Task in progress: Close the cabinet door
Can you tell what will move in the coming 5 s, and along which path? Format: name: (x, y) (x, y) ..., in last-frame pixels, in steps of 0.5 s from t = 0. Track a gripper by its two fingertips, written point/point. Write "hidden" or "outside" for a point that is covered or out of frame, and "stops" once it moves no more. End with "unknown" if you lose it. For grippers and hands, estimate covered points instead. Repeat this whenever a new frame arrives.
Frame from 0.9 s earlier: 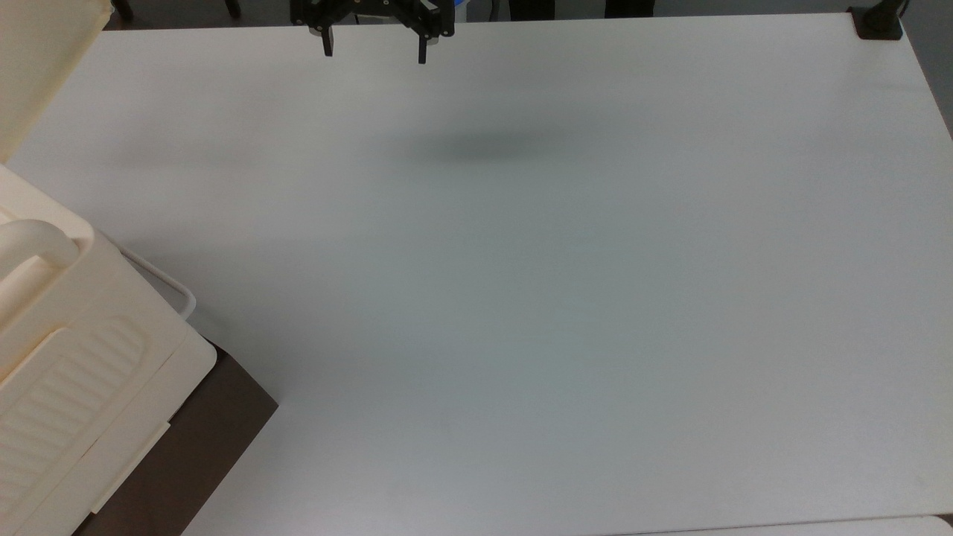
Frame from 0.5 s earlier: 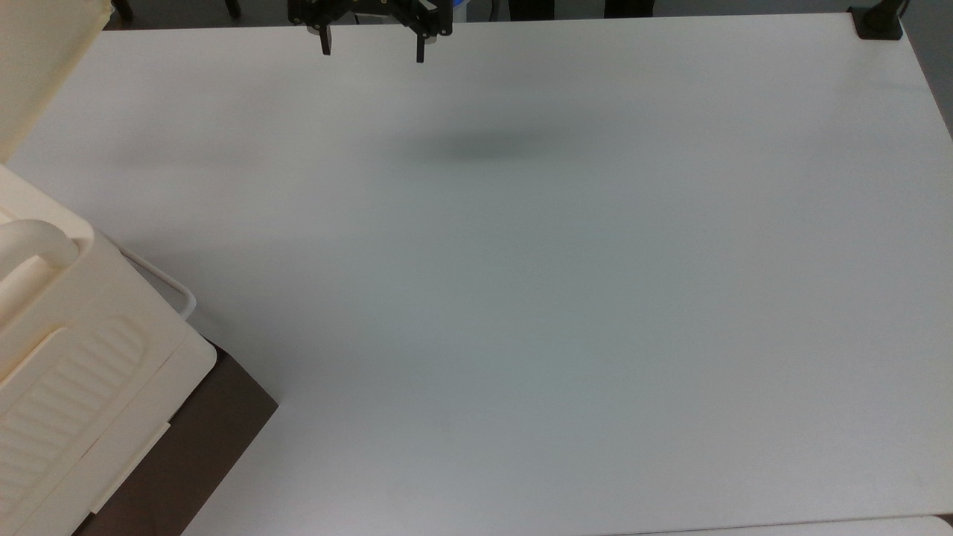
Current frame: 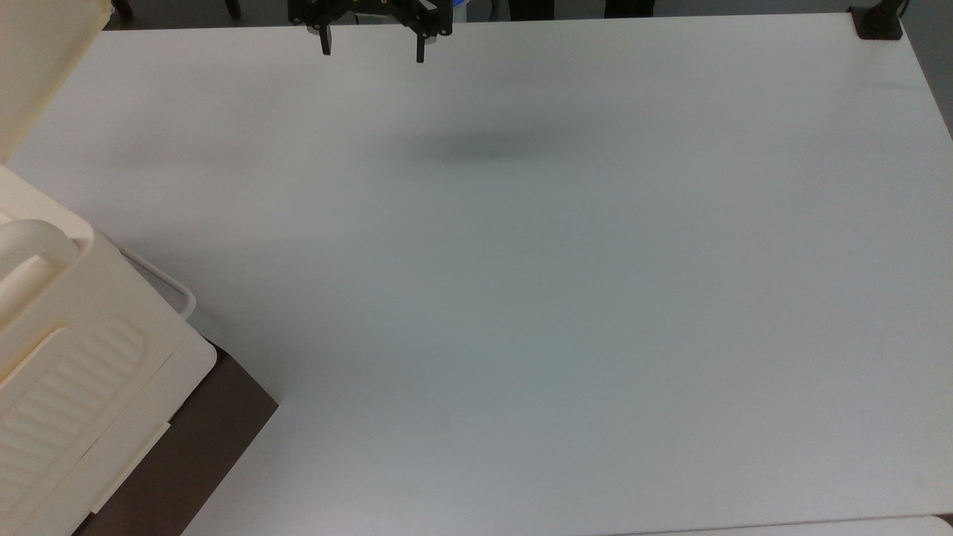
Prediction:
cream cabinet door with orange handle: (24, 63) (24, 63) (24, 63) (24, 63) (24, 63) (24, 63) (24, 63) (24, 63) (67, 83) (86, 162) (75, 215)
gripper: (332, 49)/(417, 56) (346, 57)/(404, 59) (374, 61)/(375, 61) (318, 42)/(319, 42) outside outside outside outside outside (43, 52)/(44, 52) (42, 153)/(43, 153)

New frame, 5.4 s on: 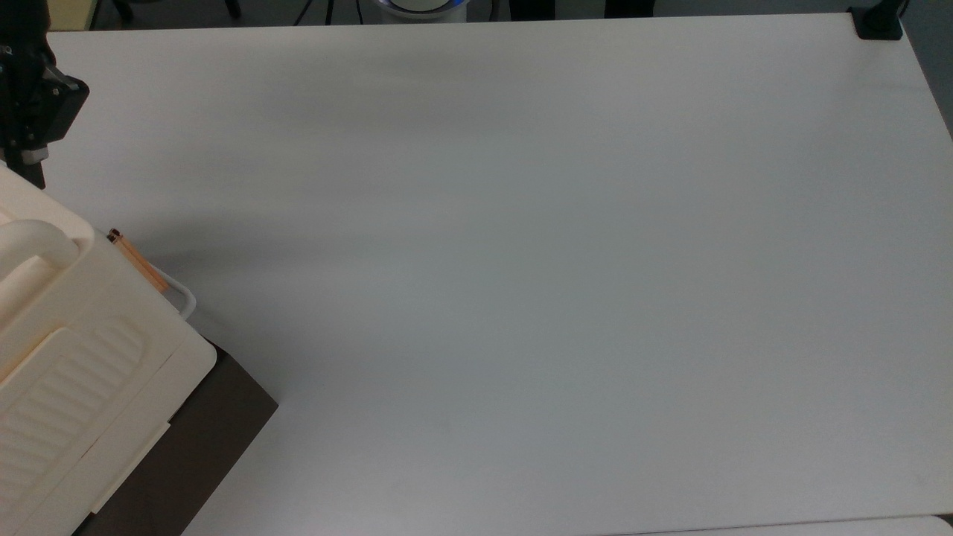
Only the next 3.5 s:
gripper: (31, 191)/(32, 191) (21, 191)/(22, 191) (28, 195)/(29, 195) (229, 212)/(229, 212) (370, 106)/(371, 106) (380, 58)/(390, 58) (353, 53)/(421, 56) (339, 48)/(422, 53)

